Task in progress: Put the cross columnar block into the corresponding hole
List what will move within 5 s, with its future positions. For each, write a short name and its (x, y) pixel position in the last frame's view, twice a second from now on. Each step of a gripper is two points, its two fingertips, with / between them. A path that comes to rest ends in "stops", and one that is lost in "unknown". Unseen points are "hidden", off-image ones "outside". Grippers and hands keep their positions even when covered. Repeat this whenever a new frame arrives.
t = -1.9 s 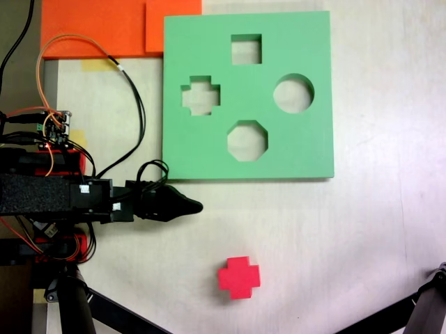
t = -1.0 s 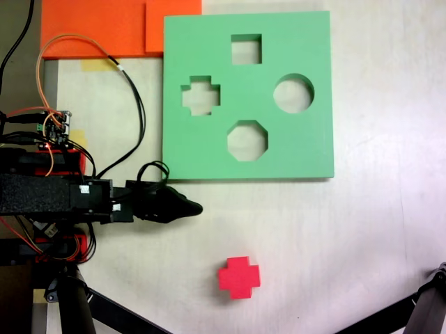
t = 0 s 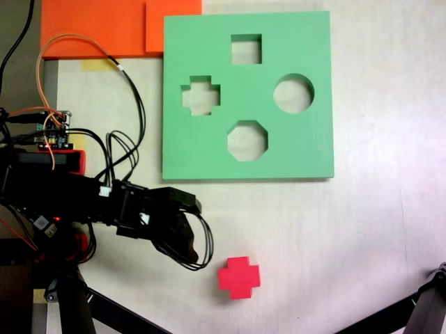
red cross-shaped block: (239, 278) (239, 278) (239, 278) (239, 278) (239, 278) (239, 277) (242, 275) (243, 271) (240, 272) (238, 273) (228, 273)
gripper: (205, 255)/(198, 217) (239, 304)/(219, 239) (250, 314)/(229, 250) (256, 317)/(235, 254) (255, 310)/(233, 249) (253, 309)/(232, 249) (251, 304)/(232, 250) (245, 297)/(232, 255) (239, 302)/(228, 262) (236, 303)/(226, 262) (227, 300)/(218, 262)

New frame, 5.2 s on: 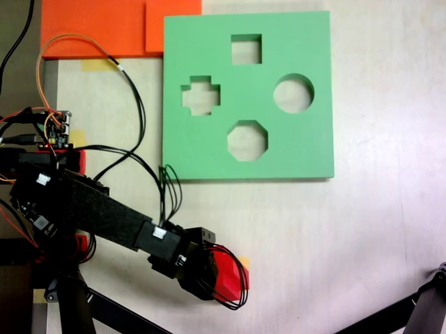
red cross-shaped block: (224, 273) (223, 233) (211, 166) (203, 121) (196, 97) (193, 89) (197, 86) (197, 84) (196, 83) stops
gripper: (221, 296)/(212, 257) (223, 258)/(210, 220) (214, 188)/(197, 153) (210, 144)/(187, 110) (203, 114)/(180, 82) (200, 110)/(176, 79) (207, 102)/(184, 71) (206, 104)/(186, 71) (204, 101)/(185, 68) (202, 102)/(183, 69) (199, 105)/(181, 71)

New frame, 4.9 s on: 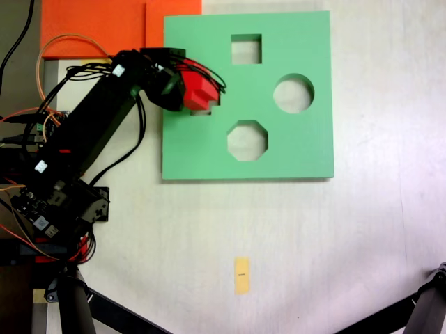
red cross-shaped block: (193, 84) (192, 86) (192, 88) (197, 87) (201, 87) (203, 86) (203, 86) (202, 86) (200, 86) (199, 86) (196, 86)
gripper: (200, 105)/(181, 71) (198, 105)/(180, 71) (198, 109)/(181, 75) (203, 114)/(187, 79) (212, 110)/(195, 76) (215, 108)/(198, 74) (211, 106)/(194, 72) (207, 103)/(189, 70) (203, 102)/(186, 69) (199, 103)/(182, 69) (195, 106)/(178, 72)

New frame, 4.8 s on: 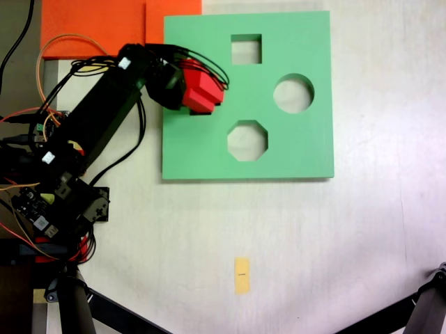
red cross-shaped block: (198, 86) (194, 88) (195, 88) (196, 88) (194, 88) (193, 88) (188, 86) (166, 91) (176, 100) (186, 104) (198, 95)
gripper: (198, 103)/(181, 69) (195, 106)/(178, 72) (196, 107)/(179, 73) (199, 108)/(182, 74) (198, 110)/(182, 76) (196, 107)/(179, 74) (193, 103)/(175, 68) (185, 108)/(165, 74) (188, 113)/(170, 78) (206, 123)/(188, 88) (219, 110)/(199, 76)

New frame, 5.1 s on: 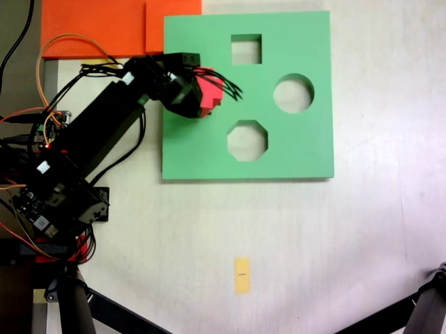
gripper: (220, 110)/(200, 76) (223, 107)/(203, 73) (226, 109)/(205, 76) (228, 110)/(207, 77) (230, 104)/(209, 73) (229, 103)/(208, 72) (229, 105)/(208, 74) (232, 125)/(201, 80) (233, 120)/(199, 74) (233, 128)/(186, 86) (242, 156)/(230, 149)

